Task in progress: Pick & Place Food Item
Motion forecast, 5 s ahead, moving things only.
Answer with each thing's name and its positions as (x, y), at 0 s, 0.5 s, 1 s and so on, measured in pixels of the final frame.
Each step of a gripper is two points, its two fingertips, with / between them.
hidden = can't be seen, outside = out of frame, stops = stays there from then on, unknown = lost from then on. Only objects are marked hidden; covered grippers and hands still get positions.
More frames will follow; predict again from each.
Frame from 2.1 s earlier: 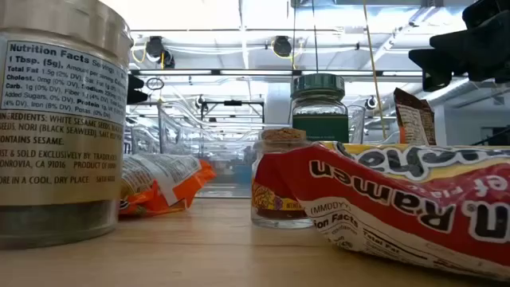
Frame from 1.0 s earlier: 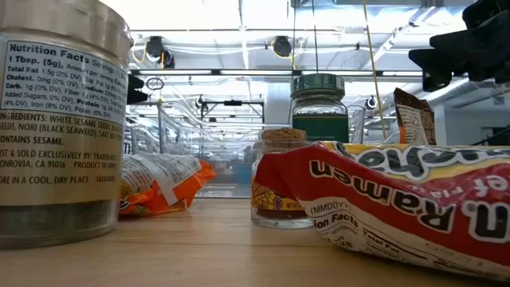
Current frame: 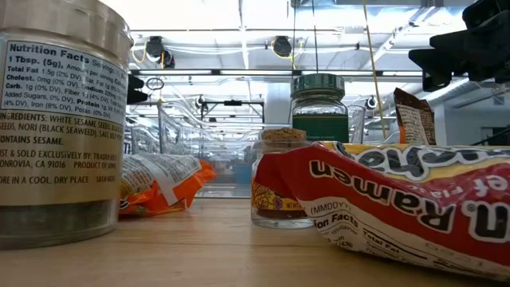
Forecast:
right gripper: (410, 54)/(425, 88) (410, 54)/(425, 88) (410, 54)/(425, 88) (410, 42)/(425, 84) (412, 22)/(425, 76) (404, 13)/(421, 72) (390, 0)/(400, 18) outside outside outside outside

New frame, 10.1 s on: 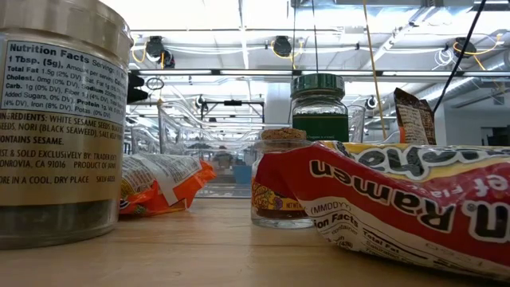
orange spice bottle with dark cap: hidden hidden (338, 15) (306, 64) (332, 107) (350, 137) (357, 149) (363, 161) stops
right gripper: outside outside (354, 8)/(364, 12) (315, 50)/(323, 60) (338, 92)/(336, 94) (355, 122)/(346, 120) (361, 135)/(352, 134) (367, 149)/(357, 147) (366, 85)/(363, 91) (364, 33)/(367, 45) outside

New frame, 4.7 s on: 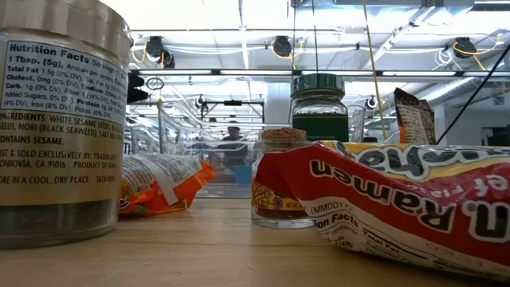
white bottle: hidden hidden hidden hidden hidden hidden hidden hidden hidden (427, 56) (397, 75)
right gripper: outside outside outside (463, 18)/(440, 28) (489, 49)/(448, 39) (501, 63)/(453, 46) (505, 67)/(456, 52) (493, 60)/(455, 49) (470, 45)/(451, 40) (447, 30)/(446, 31) (403, 50)/(412, 52)

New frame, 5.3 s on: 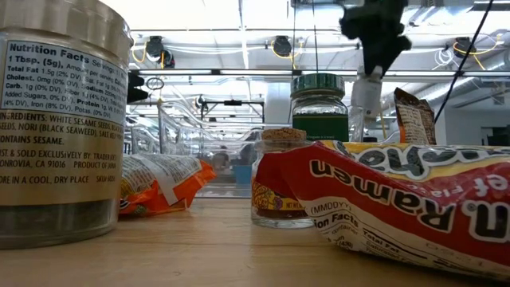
white bottle: (367, 93) (366, 125) (379, 151) (383, 157) stops
brown snack packet: (416, 132) (416, 132) (416, 132) (416, 132) (416, 132) (416, 132) (416, 132) (416, 132) (416, 132) (409, 133) (362, 73)
right gripper: (368, 76)/(379, 77) (365, 106)/(376, 103) (379, 133)/(388, 127) (381, 139)/(391, 133) (389, 133)/(398, 127) (395, 91)/(388, 77) (397, 74)/(397, 72) (397, 64)/(412, 82) (425, 100)/(407, 86) (417, 107)/(409, 93) (370, 39)/(370, 36)

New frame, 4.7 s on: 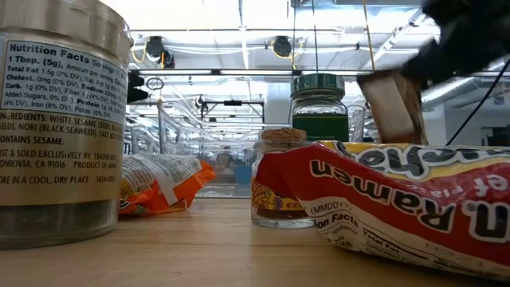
brown snack packet: (394, 112) (341, 46) (312, 100) hidden hidden hidden hidden hidden hidden hidden hidden
right gripper: (400, 76)/(398, 71) (351, 14)/(352, 12) (317, 73)/(320, 75) (314, 107)/(317, 109) (312, 127)/(316, 129) (311, 130)/(319, 132) (310, 133)/(321, 136) (323, 118)/(330, 113) (368, 118)/(368, 101) (431, 162)/(424, 150) (461, 193)/(448, 180)

